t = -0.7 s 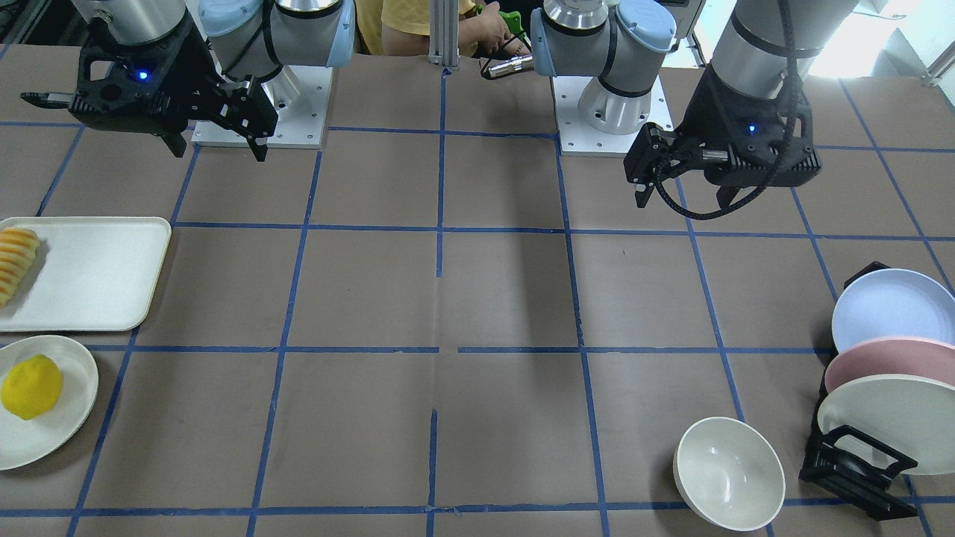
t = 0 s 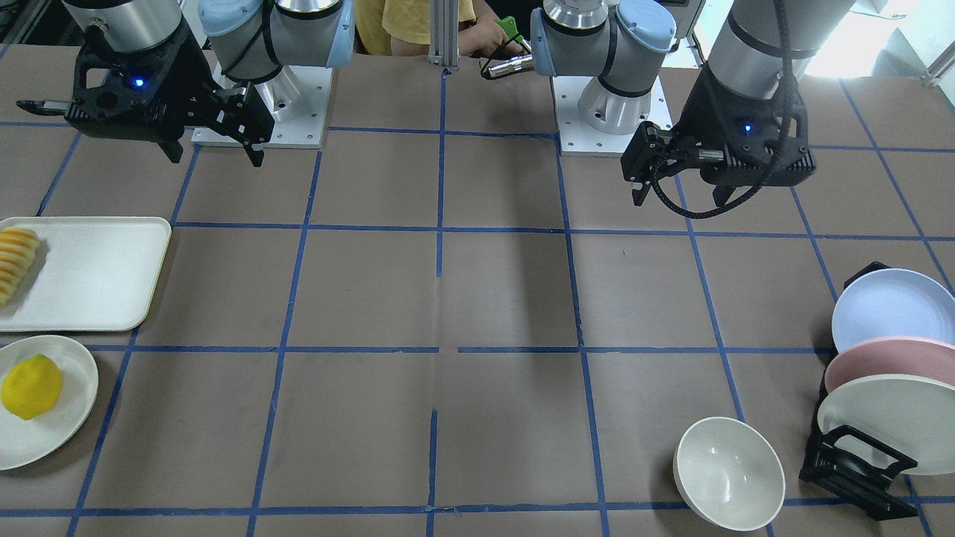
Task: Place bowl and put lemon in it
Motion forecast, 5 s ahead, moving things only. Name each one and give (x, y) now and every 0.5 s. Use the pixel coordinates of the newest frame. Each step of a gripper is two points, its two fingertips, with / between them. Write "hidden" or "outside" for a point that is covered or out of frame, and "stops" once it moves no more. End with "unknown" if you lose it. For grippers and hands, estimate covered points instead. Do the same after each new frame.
white bowl: (728, 473) (728, 473) (728, 473) (728, 473) (725, 469) (718, 463) (681, 445) (547, 395) (455, 358) (436, 349) (434, 350)
yellow lemon: (31, 386) (31, 386) (31, 386) (31, 386) (31, 386) (31, 386) (22, 374) (42, 356) (113, 342) (205, 338) (295, 341)
robot's left gripper: (711, 203)/(637, 202) (748, 277)/(674, 275) (801, 428)/(735, 421) (794, 476)/(735, 469) (769, 477)/(729, 473) (755, 469)/(755, 469) (745, 453)/(745, 453) (570, 399)/(570, 399) (489, 356)/(489, 356) (473, 351)/(471, 351) (510, 349)/(475, 346)
robot's right gripper: (258, 162)/(184, 158) (208, 206)/(135, 204) (118, 297)/(48, 298) (70, 370)/outside (60, 391)/outside (66, 387)/(2, 391) (50, 378)/(6, 380) (60, 355)/(16, 357) (148, 337)/(104, 336) (272, 328)/(230, 323) (338, 336)/(297, 332)

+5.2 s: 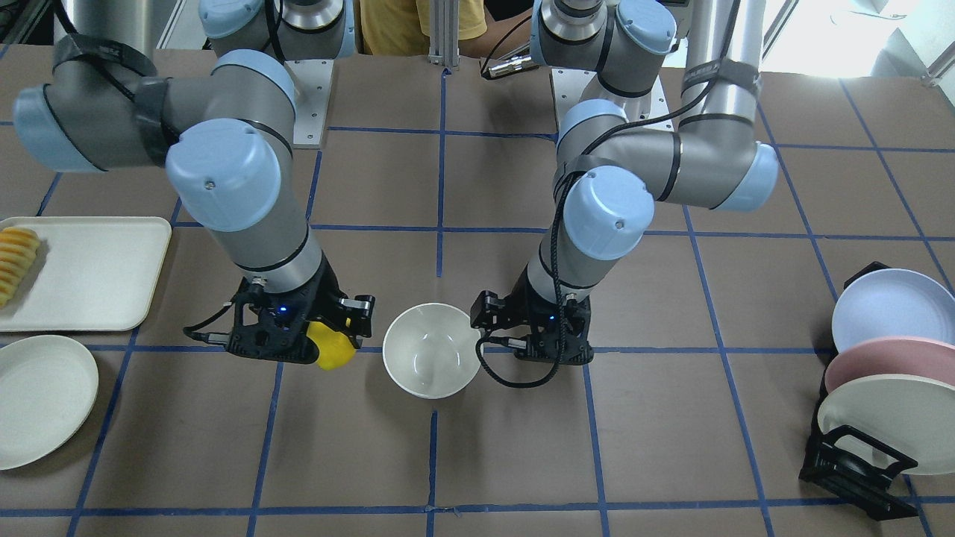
yellow lemon: (331, 342) (367, 348) (403, 354) (430, 359) stops
robot's left gripper: (551, 332)/(494, 326) (621, 252)/(551, 242) (673, 225)/(601, 216) (710, 216)/(638, 212) stops
robot's right gripper: (366, 343)/(326, 339) (441, 357)/(404, 352) (449, 359)/(414, 353) (447, 352)/(409, 345) (449, 349)/(393, 339) (366, 304)/(302, 291) (291, 236)/(222, 223) (256, 208)/(184, 199) stops

